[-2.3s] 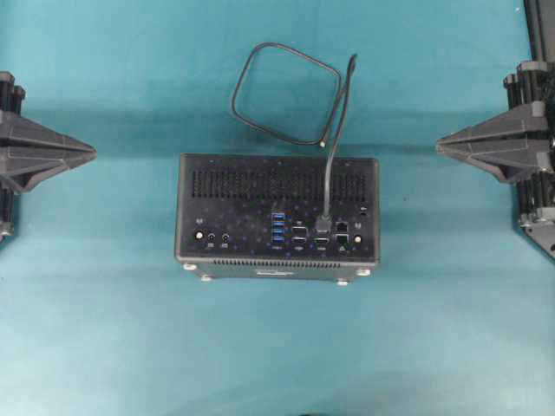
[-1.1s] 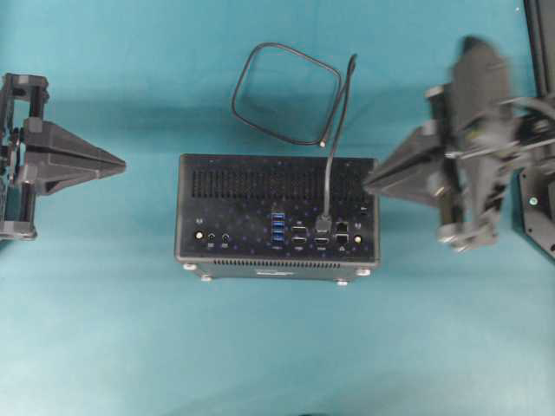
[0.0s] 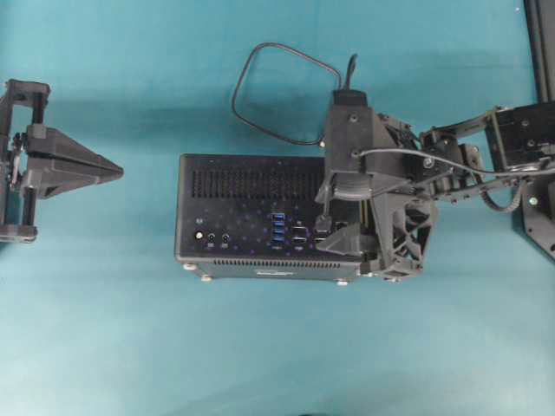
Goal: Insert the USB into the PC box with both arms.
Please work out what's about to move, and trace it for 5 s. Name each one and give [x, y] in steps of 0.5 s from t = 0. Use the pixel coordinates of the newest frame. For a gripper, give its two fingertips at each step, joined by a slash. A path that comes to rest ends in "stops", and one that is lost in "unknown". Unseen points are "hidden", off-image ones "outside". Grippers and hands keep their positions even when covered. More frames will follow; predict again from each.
black USB cable: [307, 123] [307, 123] [305, 119] [300, 112] [295, 110] [292, 111] [291, 111] [290, 113] stops
robot's right gripper: [324, 251]/[323, 196] [323, 240]/[323, 206] [322, 228]/[322, 220] [304, 205]/[304, 197] [284, 202]/[284, 194] [279, 203]/[279, 196] [281, 203]/[281, 195] [281, 208]/[281, 200] [281, 218]/[281, 210] [281, 219]/[281, 211] [283, 247]/[281, 196]

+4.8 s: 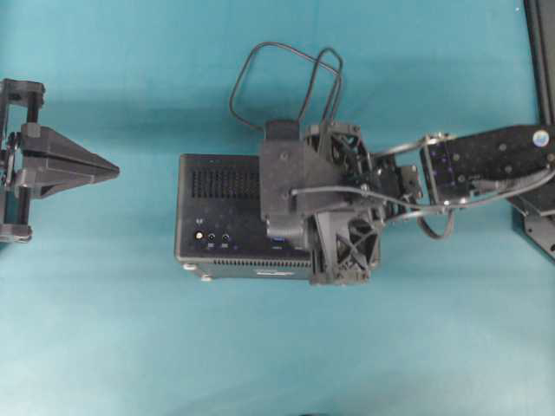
robot's right gripper: [282, 230]/[281, 205] [282, 244]/[280, 193] [279, 234]/[277, 181] [281, 216]/[280, 194] [277, 217]/[277, 206] [281, 219]/[281, 209] [284, 221]/[284, 211] [284, 212]/[284, 202] [286, 221]/[286, 211] [286, 215]/[286, 205] [286, 213]/[287, 203]

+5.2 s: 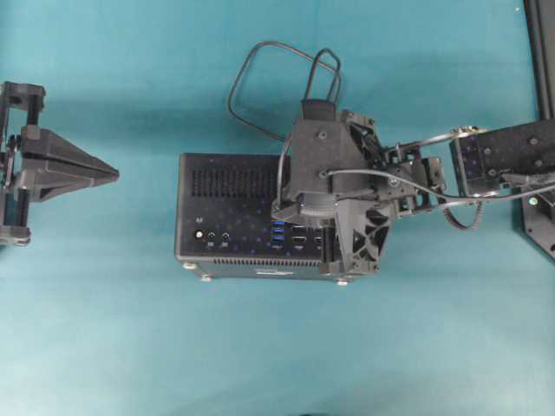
robot's right gripper: [287, 210]/[287, 200] [285, 227]/[285, 213] [281, 238]/[280, 189] [279, 217]/[279, 184] [279, 213]/[279, 207] [280, 203]/[280, 197] [281, 212]/[281, 206] [281, 218]/[281, 213] [282, 219]/[282, 211] [287, 229]/[287, 200] [301, 231]/[301, 193]

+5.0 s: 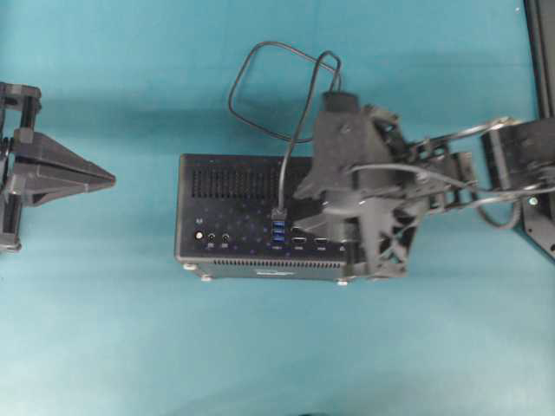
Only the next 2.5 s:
robot's left gripper: [115, 182]/[115, 185] [115, 182]/[114, 185] [113, 181]/[113, 185] [105, 181]/[104, 184] [94, 179]/[94, 183] [95, 180]/[94, 184]
robot's right gripper: [301, 231]/[301, 193] [336, 222]/[335, 184] [365, 217]/[364, 180] [375, 220]/[373, 183] [382, 222]/[380, 185] [385, 222]/[382, 185]

